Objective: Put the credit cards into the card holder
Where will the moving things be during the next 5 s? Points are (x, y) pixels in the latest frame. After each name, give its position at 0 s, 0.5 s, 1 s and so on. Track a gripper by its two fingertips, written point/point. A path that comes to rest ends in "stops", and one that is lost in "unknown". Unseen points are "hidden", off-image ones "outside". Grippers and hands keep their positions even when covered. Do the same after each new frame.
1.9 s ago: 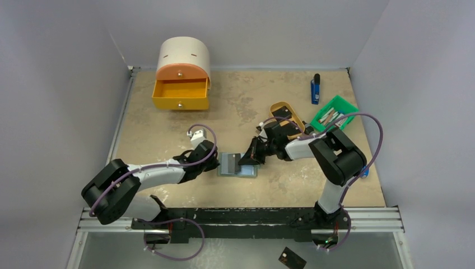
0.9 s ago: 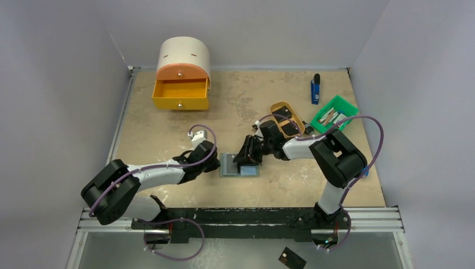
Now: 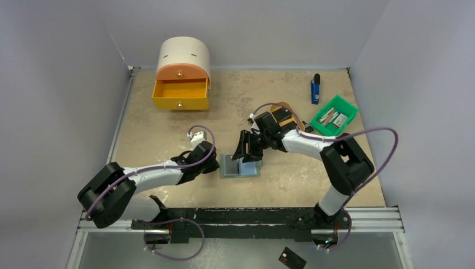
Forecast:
green card holder: (240, 166) (240, 166) (240, 166) (240, 166) (240, 164) (233, 164) (229, 165) stops
robot's left gripper: (217, 163)/(218, 163) (207, 158)/(216, 155) (203, 156)/(213, 153) (204, 159)/(212, 156) (207, 161)/(212, 160) (214, 164)/(216, 164) (204, 163)/(205, 163) (190, 160)/(191, 159) (189, 159)/(190, 158) (200, 160)/(201, 160) (202, 162)/(203, 162)
robot's right gripper: (233, 158)/(242, 161) (250, 137)/(264, 139) (262, 152)/(277, 154) (257, 158)/(267, 159) (262, 157)/(262, 157) (242, 155)/(242, 155) (222, 160)/(222, 160) (205, 163)/(214, 160) (236, 133)/(243, 132) (236, 160)/(239, 160) (227, 165)/(230, 165)

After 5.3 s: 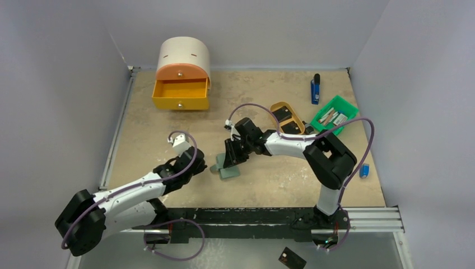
green card holder: (227, 166) (227, 166) (227, 166) (226, 165) (226, 165) (225, 164) (225, 160) (227, 135) (239, 92) (252, 98) (246, 101)
robot's left gripper: (203, 161)/(203, 160) (219, 158)/(219, 158) (219, 160)/(219, 159) (217, 160)/(218, 160) (217, 160)/(218, 160) (217, 160)/(217, 160) (216, 160)/(217, 160) (201, 131)/(204, 129) (184, 101)/(195, 92) (221, 106)/(231, 98) (231, 113)/(240, 107)
robot's right gripper: (224, 167)/(227, 166) (223, 167)/(226, 166) (221, 166)/(227, 165) (224, 162)/(234, 161) (228, 165)/(237, 167) (225, 168)/(232, 170) (225, 171)/(226, 171) (230, 130)/(231, 130) (254, 101)/(256, 100) (260, 100)/(261, 99) (255, 99)/(255, 98)

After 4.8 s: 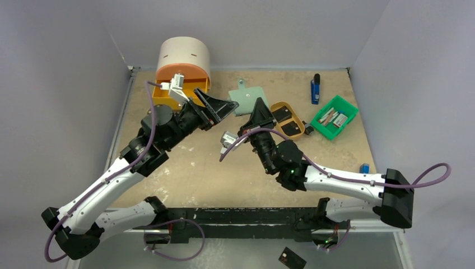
green card holder: (248, 100) (244, 101) (243, 102) (232, 105) (213, 109) (208, 135) (231, 144) (237, 142) (236, 130) (235, 115) (236, 105)
robot's left gripper: (228, 110)/(237, 103) (239, 114)/(243, 110) (233, 111)/(237, 105) (238, 105)/(239, 103) (214, 105)/(216, 104) (202, 135)/(205, 138) (228, 143)/(229, 147) (231, 138)/(232, 143) (231, 128)/(234, 139) (216, 113)/(224, 129) (229, 102)/(232, 112)
robot's right gripper: (256, 100)/(256, 98) (251, 101)/(251, 100) (251, 102)/(251, 101) (251, 102)/(251, 101) (228, 122)/(240, 99) (247, 129)/(252, 109) (247, 148)/(242, 129) (244, 151)/(241, 142) (243, 140)/(242, 139) (243, 121)/(243, 119) (242, 112)/(241, 110)

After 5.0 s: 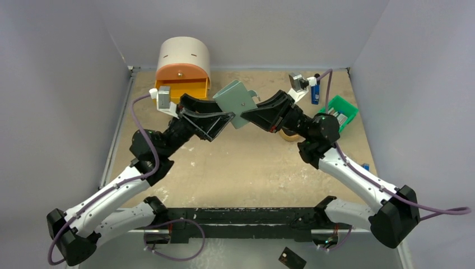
green card holder: (236, 104) (236, 102) (216, 110) (217, 114) (219, 118) (220, 120) (221, 120) (224, 120) stops
robot's left gripper: (230, 102)/(233, 112) (234, 105)/(234, 106) (213, 113)/(215, 113) (215, 120)/(216, 120) (215, 121)/(217, 121) (215, 121)/(217, 121) (216, 122)/(218, 122) (219, 121)/(221, 121) (223, 120)/(224, 120) stops
robot's right gripper: (242, 112)/(241, 110) (241, 110)/(241, 109) (257, 115)/(263, 110) (242, 115)/(248, 113) (237, 111)/(241, 110) (238, 110)/(239, 110) (238, 111)/(238, 111) (242, 113)/(242, 113) (237, 114)/(237, 114) (234, 116)/(234, 116) (234, 118)/(234, 118)

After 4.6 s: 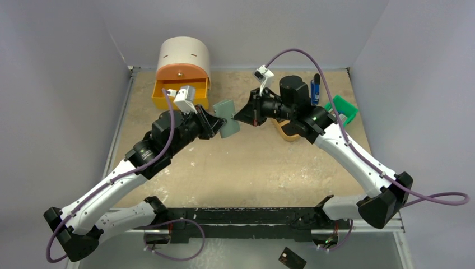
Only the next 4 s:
green card holder: (226, 118) (226, 118) (226, 118) (226, 117) (227, 113) (231, 119) (233, 131) (237, 155) (232, 158)
robot's left gripper: (224, 120)/(225, 120) (224, 120)/(226, 120) (225, 120)/(226, 120) (226, 119)/(227, 119) (228, 116)/(229, 116) (229, 121)/(231, 121) (232, 132)/(233, 132) (234, 156)/(236, 155) (207, 153)/(224, 150)
robot's right gripper: (234, 117)/(234, 117) (234, 117)/(234, 117) (233, 116)/(233, 116) (233, 115)/(233, 115) (232, 112)/(232, 112) (229, 121)/(237, 116) (246, 125)/(261, 119) (255, 137)/(271, 132) (257, 135)/(274, 130)

